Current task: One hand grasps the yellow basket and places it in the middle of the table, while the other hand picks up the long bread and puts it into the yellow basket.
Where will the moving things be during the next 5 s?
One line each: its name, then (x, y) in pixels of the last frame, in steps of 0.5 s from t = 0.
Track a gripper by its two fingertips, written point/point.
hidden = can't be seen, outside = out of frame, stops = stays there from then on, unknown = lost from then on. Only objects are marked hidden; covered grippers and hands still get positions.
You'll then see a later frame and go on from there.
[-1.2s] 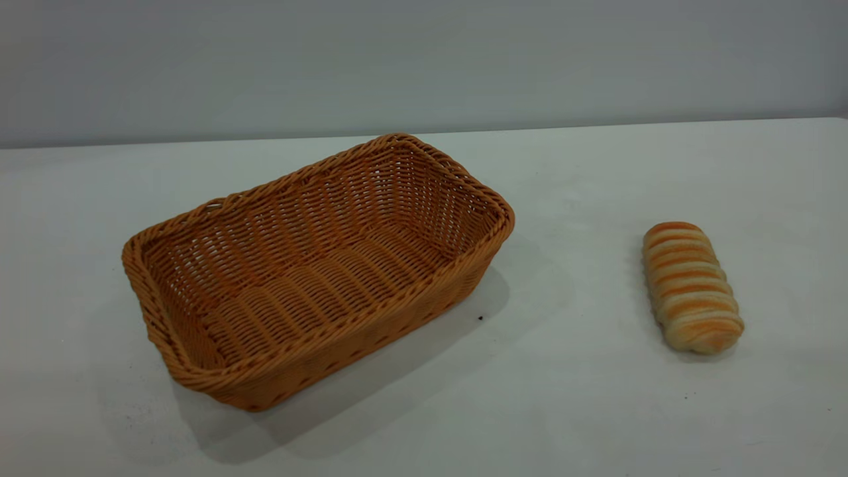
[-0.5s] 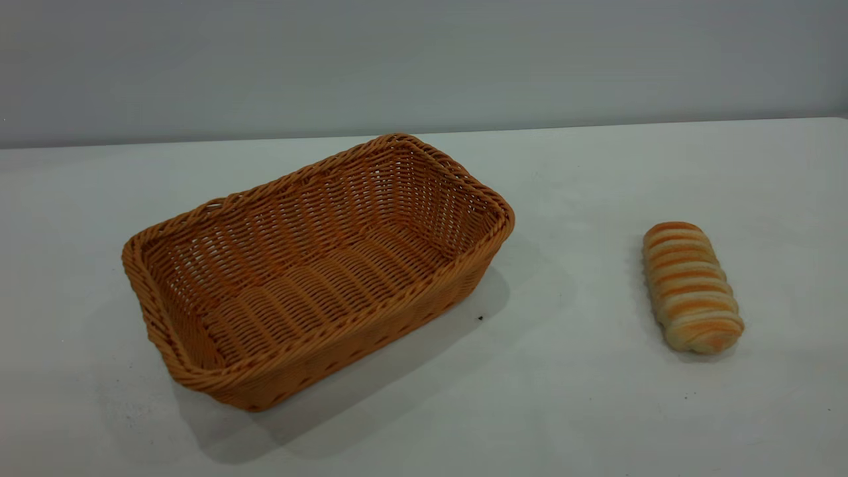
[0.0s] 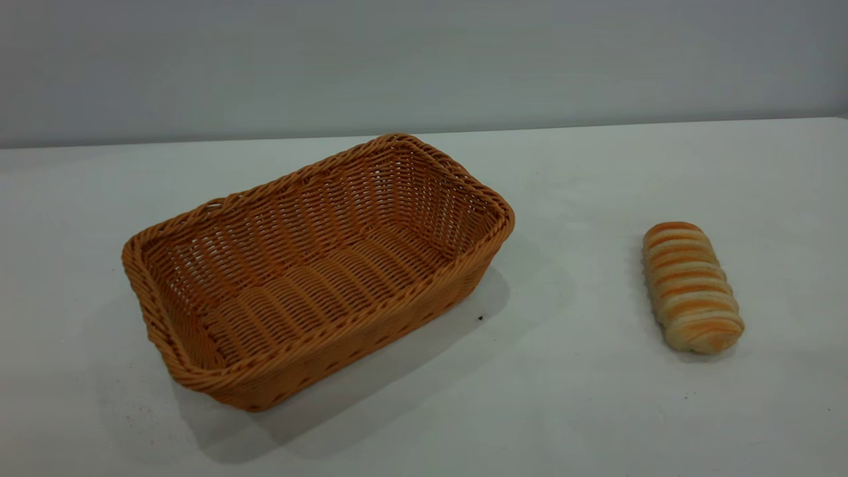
woven wicker basket: (318, 270) (318, 270) (318, 270) (320, 270) (322, 270) (370, 257) (411, 242) (422, 253) stops
long striped bread: (692, 288) (692, 288) (692, 288) (692, 288) (692, 288) (692, 288) (692, 288) (664, 285) (588, 280) (512, 274) (459, 271)
robot's left gripper: outside outside outside (12, 272)/(85, 240) (149, 342)/(209, 314) (227, 288)/(237, 284) (288, 268)/(296, 266) (258, 279)/(306, 268) (159, 48)/(214, 40) outside outside
robot's right gripper: outside outside outside outside outside (732, 90)/(790, 100) (702, 197)/(755, 202) (682, 276)/(729, 283) (729, 242)/(734, 243) (503, 150)/(510, 150) (465, 132)/(520, 128)

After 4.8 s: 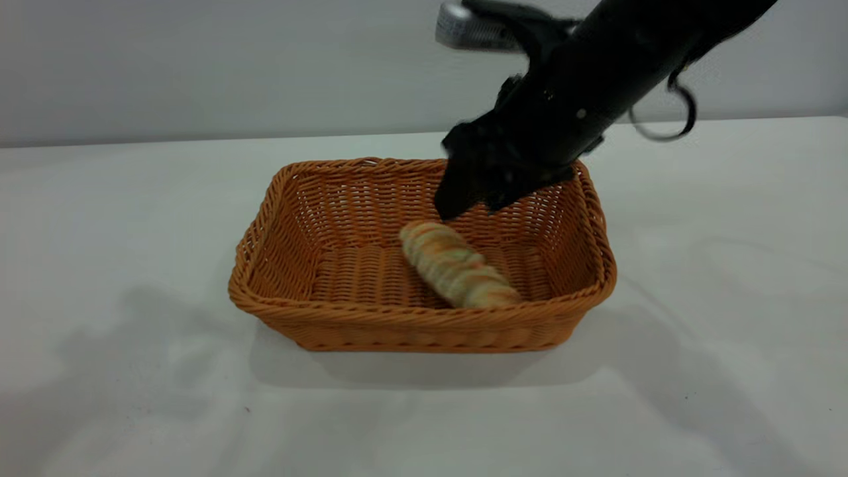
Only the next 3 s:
robot's right gripper: (445, 201)/(489, 195) outside outside outside outside outside outside

